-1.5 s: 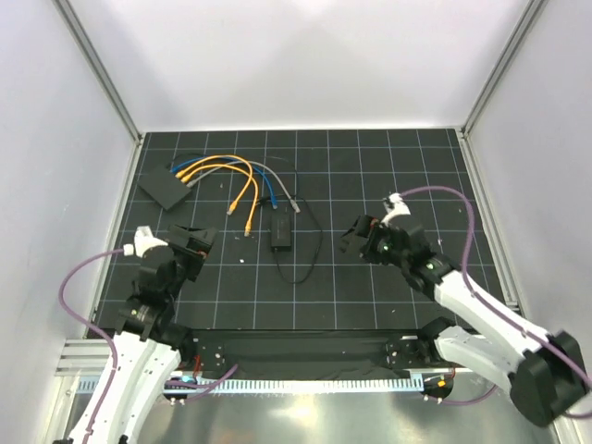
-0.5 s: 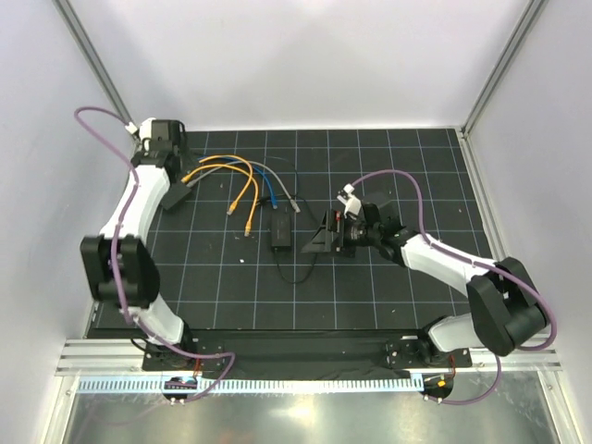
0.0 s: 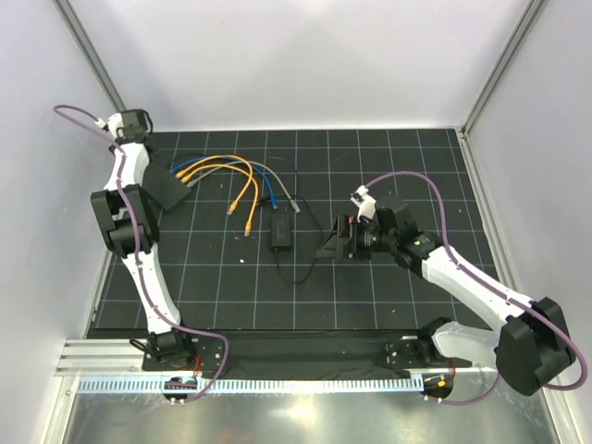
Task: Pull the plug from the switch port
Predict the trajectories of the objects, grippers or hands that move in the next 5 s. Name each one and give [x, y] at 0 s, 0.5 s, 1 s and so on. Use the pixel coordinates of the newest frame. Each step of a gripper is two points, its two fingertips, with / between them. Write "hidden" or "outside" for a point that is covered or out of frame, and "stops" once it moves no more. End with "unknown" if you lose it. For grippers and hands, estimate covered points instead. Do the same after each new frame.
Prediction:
black network switch: [165, 188] [165, 188] [166, 188] [168, 190] [176, 196] [182, 204] [184, 205] [184, 205] [184, 205] [181, 207] [179, 207]
yellow ethernet cable: [243, 173] [243, 173] [243, 173] [244, 173] [250, 174] stops
yellow ethernet cable: [233, 160] [233, 160] [233, 160] [234, 160] [240, 161] [244, 162] [245, 163] [244, 162] [244, 163] stops
left gripper: [155, 154]/[142, 154] [159, 158]/[146, 159] [163, 162]/[149, 164] [167, 166]/[152, 170] [173, 171]/[154, 180] [173, 171]/[152, 186] [171, 170]/[151, 189] [179, 191]/[160, 215] stops
right gripper: [314, 256]/[323, 238] [314, 255]/[323, 236] [314, 253]/[323, 234] [313, 250]/[321, 230] [304, 239]/[311, 220] [260, 222]/[267, 203] [225, 204]/[230, 186] [215, 204]/[220, 187] [208, 203]/[214, 188] [199, 214]/[207, 196] [202, 213]/[208, 196]

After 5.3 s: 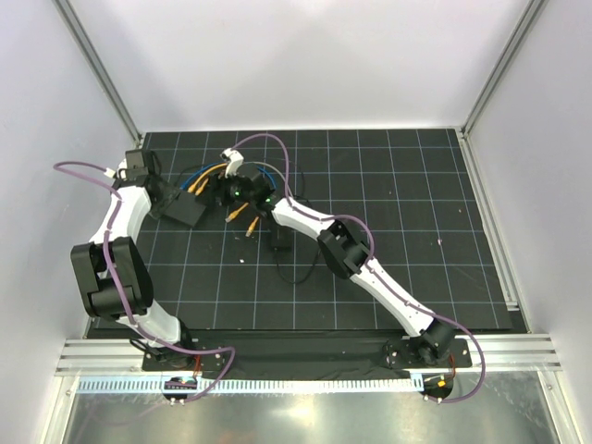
black network switch: [179, 207] [176, 209] [174, 212] [177, 214] [180, 214] [189, 215] [192, 218] [191, 223] stops
gray ethernet cable: [256, 165] [254, 167] [254, 170] [255, 171] [257, 171] [261, 171] [265, 175] stops
yellow ethernet cable: [253, 177] [252, 179] [253, 182] [254, 183] [255, 183] [260, 184] [263, 187] stops
yellow ethernet cable: [240, 166] [239, 169] [240, 172] [241, 173] [242, 173] [247, 174] [251, 178] stops
blue ethernet cable: [241, 165] [240, 167] [239, 168] [240, 169] [242, 168] [247, 170] [252, 173] stops
left gripper: [179, 193]/[158, 217] [171, 180]/[149, 201] [168, 173]/[147, 193] [172, 178]/[150, 196] [176, 183]/[154, 200] [184, 184]/[162, 200] [190, 185]/[168, 201] [192, 187]/[170, 202] [195, 193]/[175, 210] [198, 200]/[180, 218] [200, 207]/[182, 224]
right gripper: [205, 202]/[212, 186] [197, 209]/[205, 193] [196, 213]/[204, 198] [202, 208]/[209, 195] [202, 203]/[209, 190] [207, 203]/[214, 191] [207, 211]/[216, 198] [212, 214]/[218, 201] [215, 208]/[220, 197] [218, 201]/[221, 194] [217, 207]/[220, 200]

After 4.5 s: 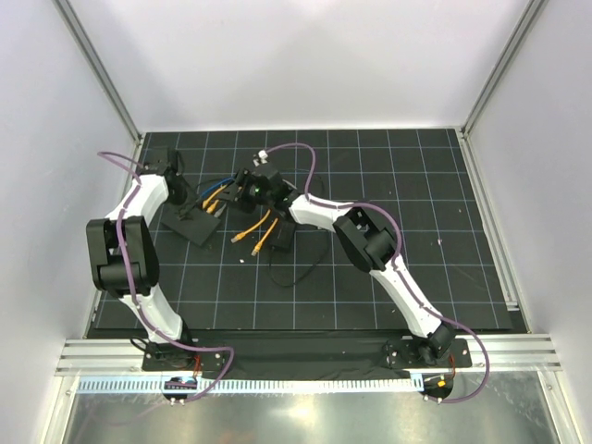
gray ethernet cable: [266, 179] [266, 179] [266, 179] [266, 179] [266, 179] [266, 179] [267, 177] [270, 170] [263, 173] [250, 173] [235, 182]
left gripper: [198, 201]/[180, 218] [200, 208]/[182, 225] [201, 214]/[184, 231] [203, 219]/[185, 236] [203, 219]/[185, 236] [203, 219]/[185, 236] [203, 219]/[185, 236] [202, 219]/[185, 235] [198, 218]/[179, 230] [196, 216]/[177, 227] [196, 214]/[176, 225]
right gripper: [218, 203]/[221, 195] [217, 207]/[220, 200] [216, 212]/[218, 205] [215, 216]/[217, 209] [214, 215]/[217, 209] [214, 214]/[216, 209] [218, 210]/[220, 206] [226, 201]/[228, 197] [216, 195]/[218, 190] [206, 178]/[208, 174] [201, 130]/[203, 126]

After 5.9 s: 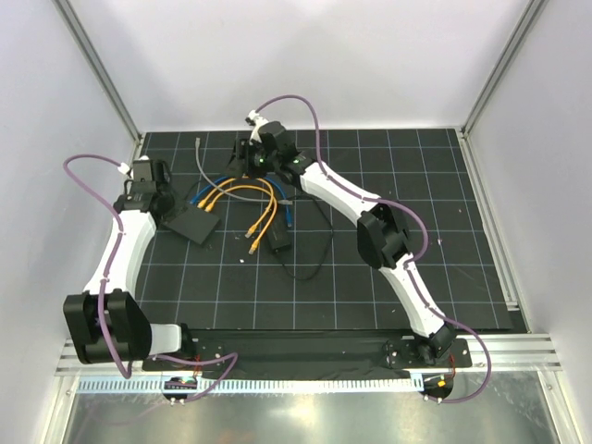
gray ethernet cable: [228, 191] [228, 191] [228, 191] [228, 191] [229, 192] [228, 191] [250, 134] [282, 124] [336, 132] [389, 154] [395, 162]
black power adapter with cord: [278, 231] [278, 231] [278, 231] [278, 231] [278, 231] [276, 233] [265, 229] stops
right gripper: [226, 173]/[230, 159] [235, 209]/[230, 192] [232, 214]/[223, 199] [235, 210]/[225, 199] [236, 203]/[229, 196] [230, 196]/[227, 192] [249, 132]/[248, 129] [280, 120]/[280, 116] [330, 131]/[332, 128] [372, 166]/[376, 163] [368, 177]/[373, 174]

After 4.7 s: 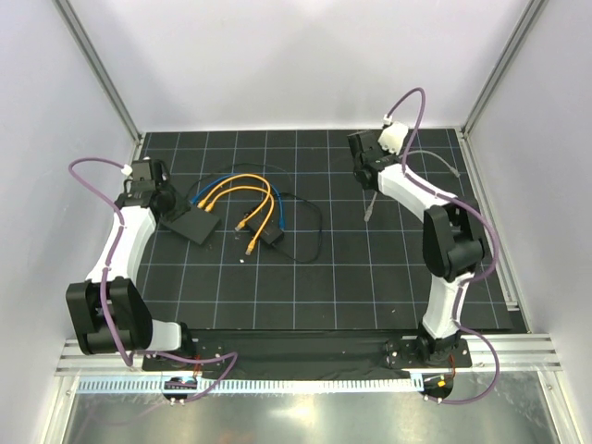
gray ethernet cable: [399, 159] [394, 164] [393, 171] stops
left gripper: [191, 209]/[170, 221] [191, 204]/[170, 218] [187, 197]/[168, 213] [185, 202]/[165, 219] [183, 205]/[163, 221] [186, 209]/[167, 225] [189, 212]/[170, 228] [190, 214]/[171, 228] [192, 215]/[173, 230] [193, 218]/[175, 232] [194, 219]/[177, 234]
right gripper: [378, 174]/[382, 171] [364, 177]/[372, 172] [340, 168]/[355, 160] [273, 143]/[289, 127] [219, 179]/[233, 163] [208, 199]/[220, 183] [210, 204]/[220, 189] [209, 207]/[218, 194] [208, 210]/[216, 199] [208, 210]/[213, 202] [207, 208]/[211, 203]

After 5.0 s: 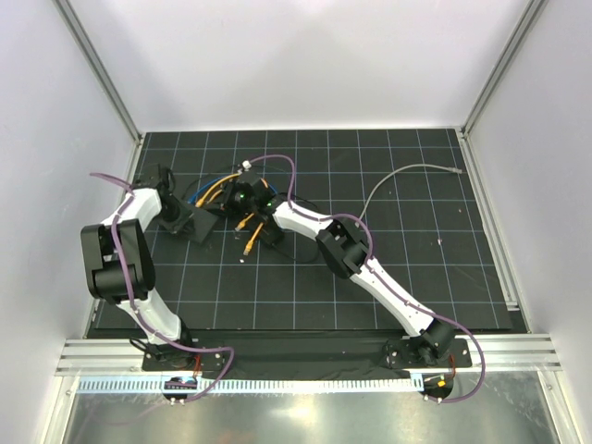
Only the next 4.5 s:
yellow ethernet cable: [260, 190] [259, 189] [260, 187] [260, 182] [245, 164] [237, 156] [230, 149] [232, 156] [228, 163] [228, 152]
yellow ethernet cable: [252, 175] [251, 174] [251, 174] [250, 173] [248, 166] [247, 162] [247, 167] [248, 169] [246, 173] [248, 174]
left gripper: [194, 219]/[178, 234] [196, 217]/[179, 233] [196, 217]/[179, 233] [196, 217]/[179, 233] [195, 217]/[176, 231] [194, 217]/[176, 230] [196, 215]/[177, 228] [204, 201]/[187, 217] [217, 200]/[195, 218] [221, 205]/[197, 220]
right gripper: [207, 207]/[211, 203] [207, 206]/[210, 201] [208, 204]/[211, 199] [216, 194]/[219, 189] [206, 155]/[208, 150] [208, 150]/[210, 145] [212, 154]/[214, 149] [206, 170]/[207, 165] [196, 187]/[197, 183] [196, 180]/[197, 176]

